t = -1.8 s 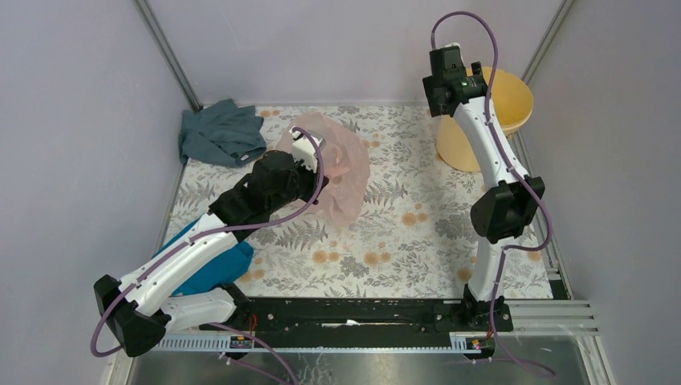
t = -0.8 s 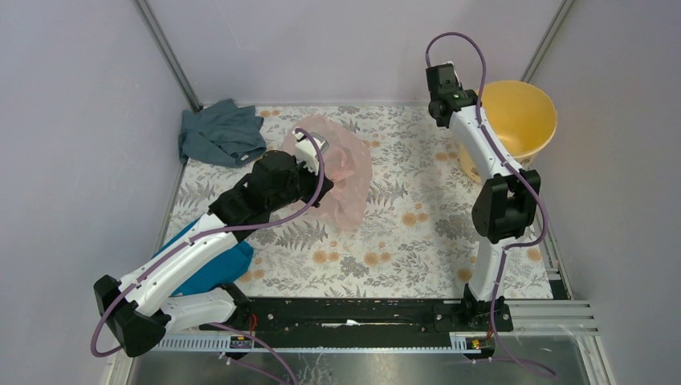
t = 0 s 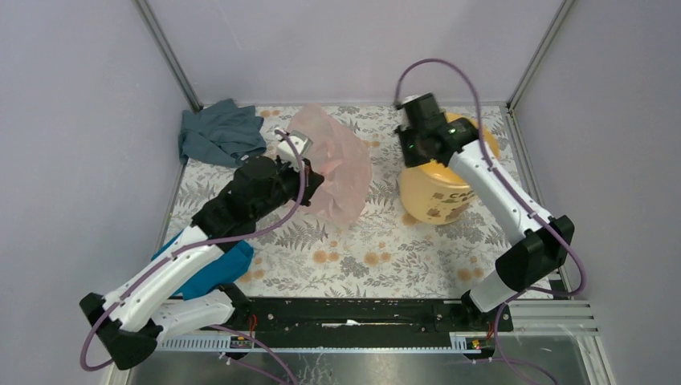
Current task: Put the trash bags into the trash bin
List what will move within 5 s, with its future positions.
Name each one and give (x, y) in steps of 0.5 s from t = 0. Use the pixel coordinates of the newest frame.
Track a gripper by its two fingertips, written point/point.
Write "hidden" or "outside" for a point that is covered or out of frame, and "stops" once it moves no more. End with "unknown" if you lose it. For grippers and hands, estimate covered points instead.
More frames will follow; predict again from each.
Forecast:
pink plastic trash bag: (329, 166) (258, 160) (247, 160) (274, 157) (296, 133) (344, 120) (385, 140) (384, 146) (383, 146) (386, 140) (390, 140)
yellow trash bin: (447, 170) (386, 178) (380, 180) stops
robot's left gripper: (322, 176)/(322, 176) (257, 143)/(257, 143) (276, 133)/(276, 133) (315, 130)/(315, 130) (337, 119)/(341, 126) (245, 111)/(270, 143) (307, 116)/(342, 123) (361, 144)/(378, 148) (350, 137)/(375, 143) (341, 156)/(353, 162) (379, 171)/(380, 171)
robot's right gripper: (405, 162)/(406, 162) (345, 192)/(349, 189) (327, 180)/(352, 159) (302, 165)/(318, 126) (303, 130)/(304, 130) (360, 103)/(360, 103) (405, 132)/(405, 132) (392, 140)/(392, 140) (389, 126)/(389, 126) (389, 117)/(389, 117) (387, 113)/(387, 113)

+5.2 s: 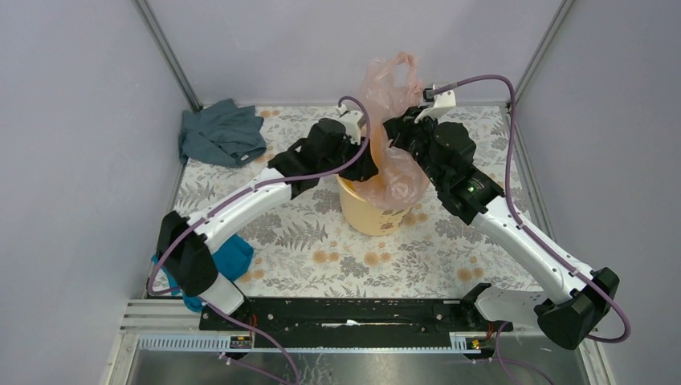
pink plastic trash bag: (392, 139) (388, 136) (391, 128) (389, 131) (380, 141) (372, 146) (374, 149) stops
robot's left gripper: (369, 168)/(378, 170) (366, 172)/(375, 193) (382, 164)/(397, 174) (357, 169)/(380, 181) (317, 153)/(345, 166) (344, 142)/(371, 143) (348, 128)/(362, 121) (348, 126)/(348, 126) (354, 137)/(354, 137) (349, 145)/(349, 145) (301, 153)/(301, 153)
robot's right gripper: (385, 118)/(385, 118) (387, 109)/(387, 109) (385, 103)/(385, 103) (381, 123)/(381, 123) (377, 140)/(377, 140) (358, 168)/(358, 168) (361, 170)/(361, 170) (365, 181)/(386, 171) (396, 166)/(425, 158) (382, 155)/(407, 153) (435, 149)/(435, 149)

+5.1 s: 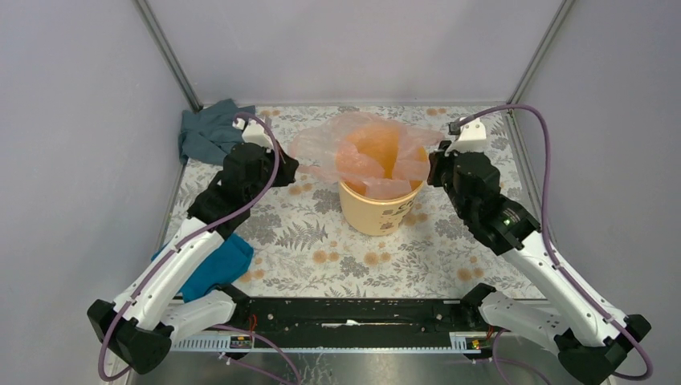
pink plastic trash bag: (371, 153) (374, 154) (373, 156) (373, 158) (372, 155) (375, 158) (379, 171) stops
robot's left gripper: (297, 161)/(297, 161) (302, 161)/(326, 156) (339, 167)/(344, 166) (341, 167)/(344, 166) (339, 164)/(340, 164) (316, 168)/(316, 168) (315, 195)/(315, 195) (315, 199)/(315, 199) (304, 191)/(320, 190) (300, 174)/(319, 176) (308, 161)/(319, 162)
robot's right gripper: (432, 154)/(432, 154) (431, 157)/(433, 156) (397, 144)/(433, 137) (391, 153)/(426, 148) (395, 166)/(408, 167) (433, 164)/(433, 164) (447, 191)/(447, 191) (442, 189)/(443, 189) (426, 190)/(461, 188) (419, 175)/(454, 160) (426, 148)/(427, 147)

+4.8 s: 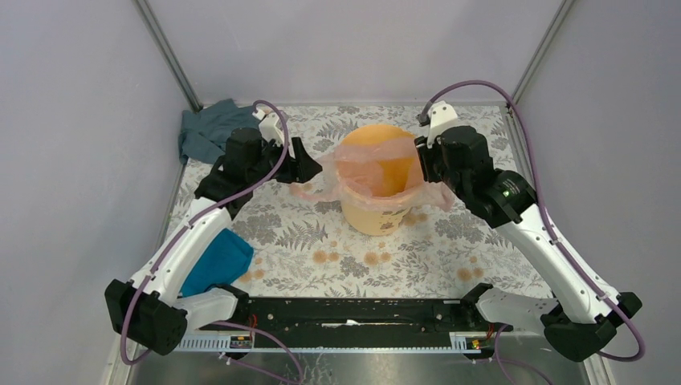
pink plastic trash bag: (377, 174) (377, 169) (378, 164) (380, 159) (380, 164) stops
robot's left gripper: (304, 165)/(321, 167) (318, 151)/(323, 151) (327, 139)/(331, 138) (330, 135)/(333, 134) (326, 163)/(331, 161) (289, 155)/(316, 148) (301, 165)/(322, 155) (320, 160)/(330, 150) (329, 156)/(331, 154) (328, 167)/(330, 166) (328, 167)/(330, 166)
robot's right gripper: (422, 158)/(434, 153) (427, 140)/(427, 140) (428, 131)/(432, 131) (429, 130)/(432, 130) (425, 154)/(434, 155) (440, 143)/(472, 150) (439, 153)/(471, 160) (443, 164)/(446, 164) (439, 147)/(471, 154) (429, 135)/(461, 134) (375, 190)/(393, 172)

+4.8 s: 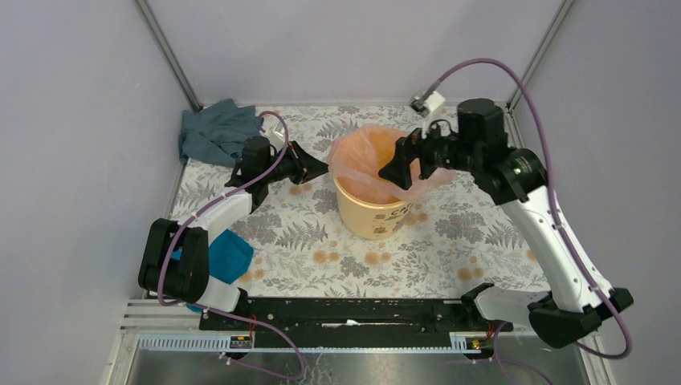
pink plastic trash bag: (383, 165) (378, 168) (378, 170) (377, 171) (377, 172) (377, 173) (377, 173) stops
robot's left gripper: (328, 168)/(330, 166) (329, 169)/(330, 168) (329, 171)/(330, 170) (327, 173)/(328, 172) (312, 180)/(320, 176) (303, 160)/(320, 147) (320, 161)/(329, 150) (337, 172)/(337, 172) (328, 190)/(328, 190) stops
robot's right gripper: (380, 173)/(400, 153) (387, 206)/(388, 206) (380, 236)/(383, 234) (381, 236)/(381, 236) (391, 228)/(408, 221) (420, 199)/(448, 203) (421, 184)/(435, 186) (425, 188)/(425, 188) (419, 185)/(442, 187) (424, 199)/(451, 204) (397, 218)/(414, 227)

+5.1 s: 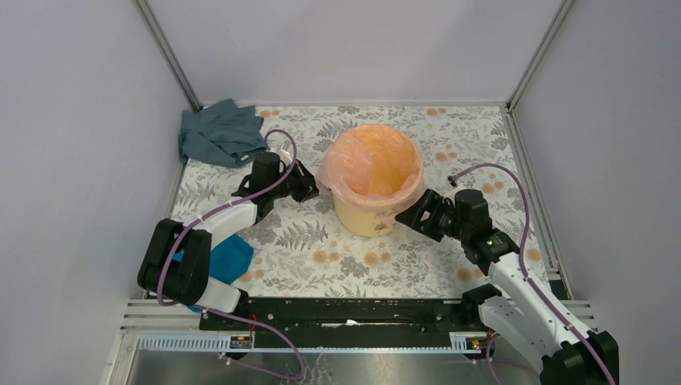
robot's left gripper: (330, 187)/(330, 187) (330, 189)/(330, 189) (309, 179)/(309, 179) (325, 192)/(325, 192) (329, 197)/(330, 197) stops
robot's right gripper: (396, 217)/(412, 225) (392, 223)/(394, 225) (408, 235)/(408, 235) (406, 227)/(408, 228) (437, 168)/(464, 174) (359, 165)/(373, 160) (341, 182)/(359, 181) (374, 180)/(401, 175) (348, 196)/(375, 189) (358, 187)/(387, 179) (378, 167)/(394, 163)

